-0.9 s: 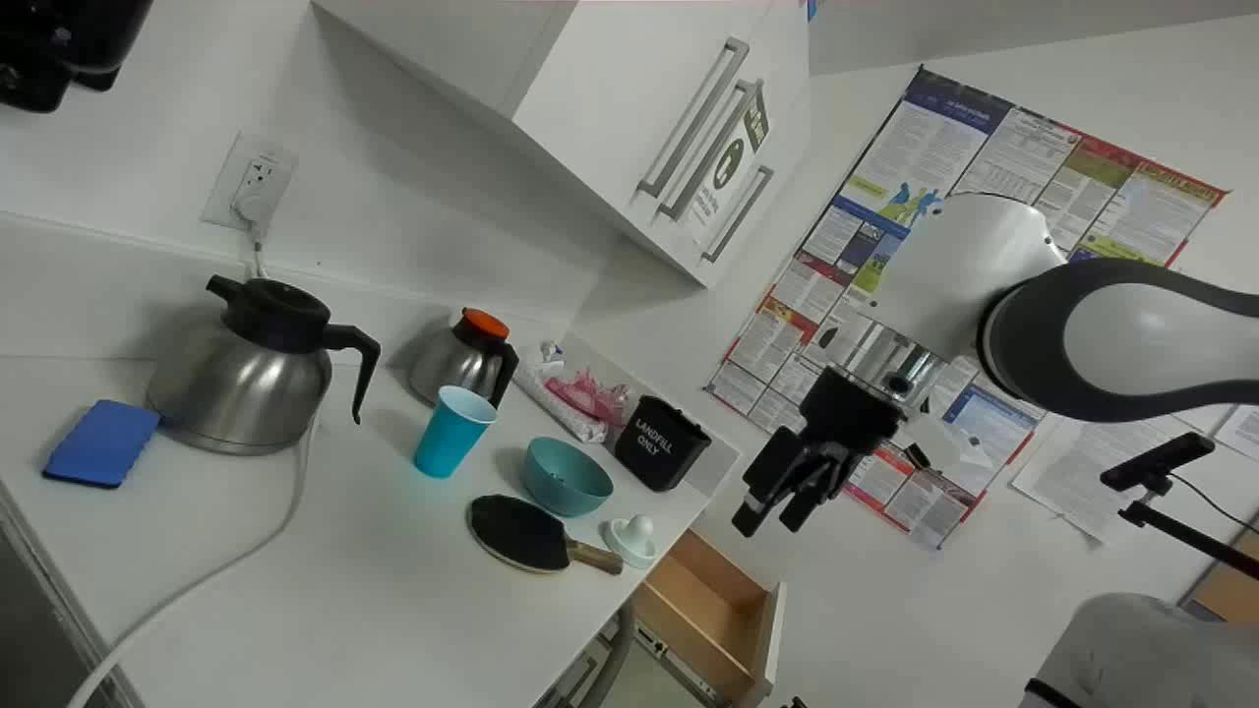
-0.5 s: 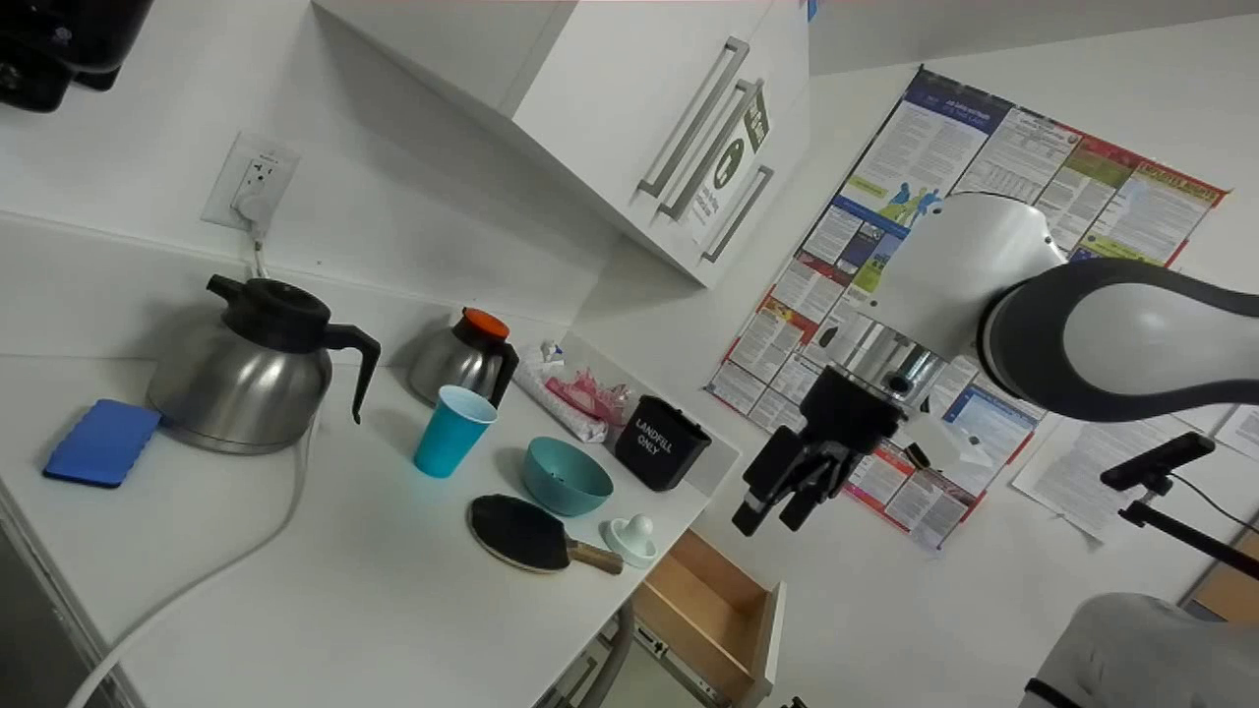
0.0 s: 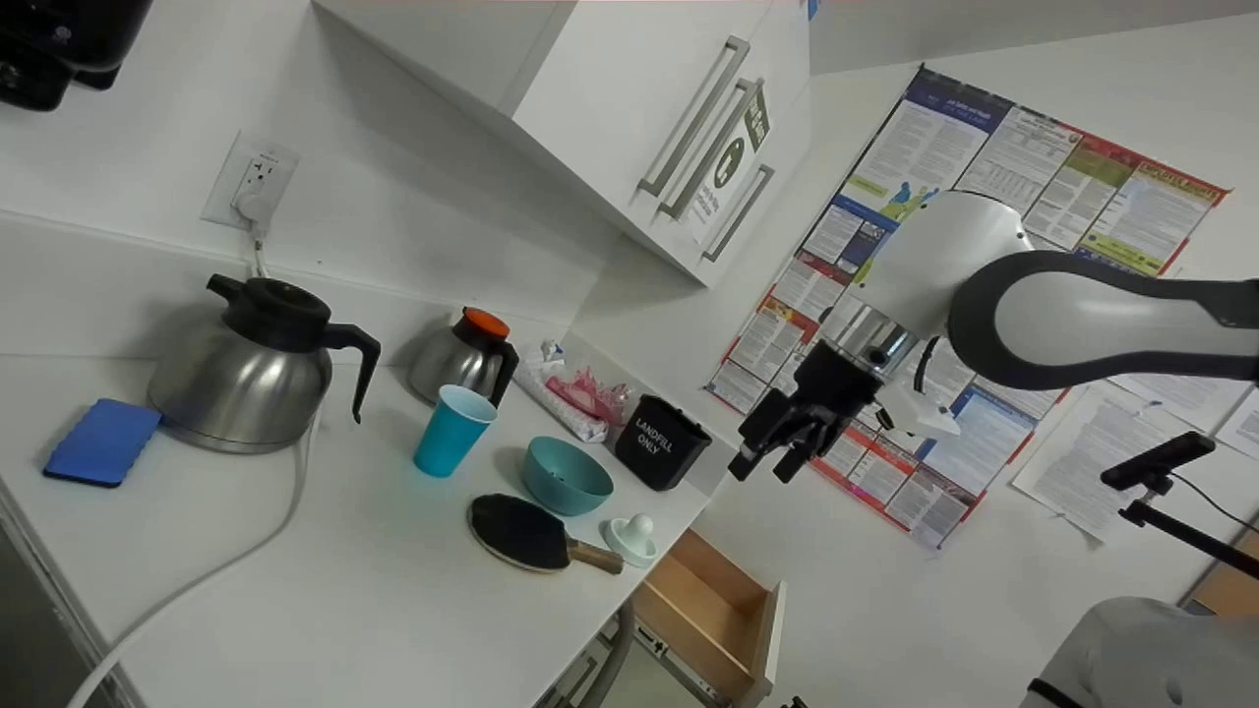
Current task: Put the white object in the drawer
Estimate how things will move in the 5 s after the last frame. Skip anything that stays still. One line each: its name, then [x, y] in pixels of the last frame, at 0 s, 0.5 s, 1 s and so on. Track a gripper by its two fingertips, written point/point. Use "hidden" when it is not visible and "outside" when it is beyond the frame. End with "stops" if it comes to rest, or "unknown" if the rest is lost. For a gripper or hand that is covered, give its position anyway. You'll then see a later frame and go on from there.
gripper: [775, 475]/[735, 473] [749, 460]/[715, 455] [736, 472]/[701, 466] [723, 472]/[687, 463] [708, 497]/[673, 484] [689, 511]/[653, 497] [673, 519]/[638, 505] [665, 526]/[629, 513] [658, 533]/[622, 521] [644, 535]/[625, 528] [648, 533]/[628, 526]

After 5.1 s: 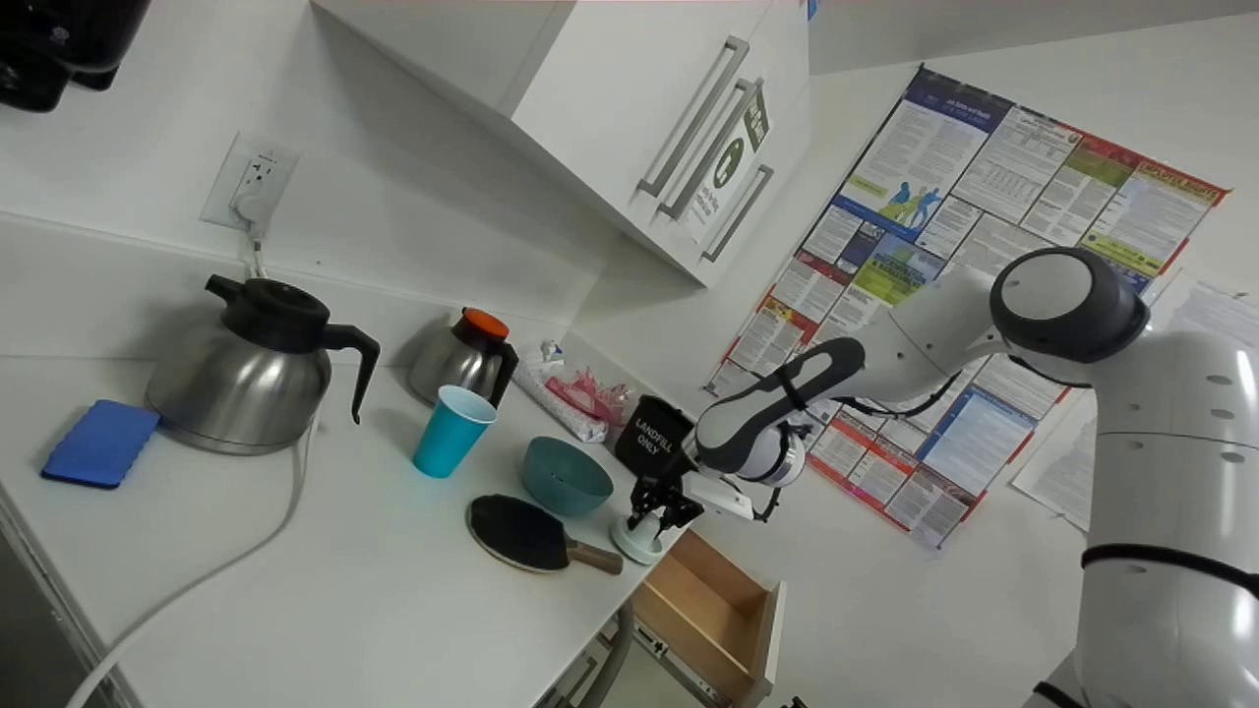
white citrus juicer: [637, 539] [679, 536] [715, 548] [722, 554] [718, 554] [716, 572] [714, 590] [700, 602] [692, 607] stops
gripper: [651, 533]/[631, 525] [691, 532]/[671, 522] [732, 549]/[713, 537] [736, 554]/[717, 542] [729, 551]/[710, 538] [728, 572]/[710, 559] [728, 592]/[710, 578] [711, 604]/[694, 591] [704, 609]/[685, 594] [718, 596]/[687, 571] [752, 582]/[718, 556]

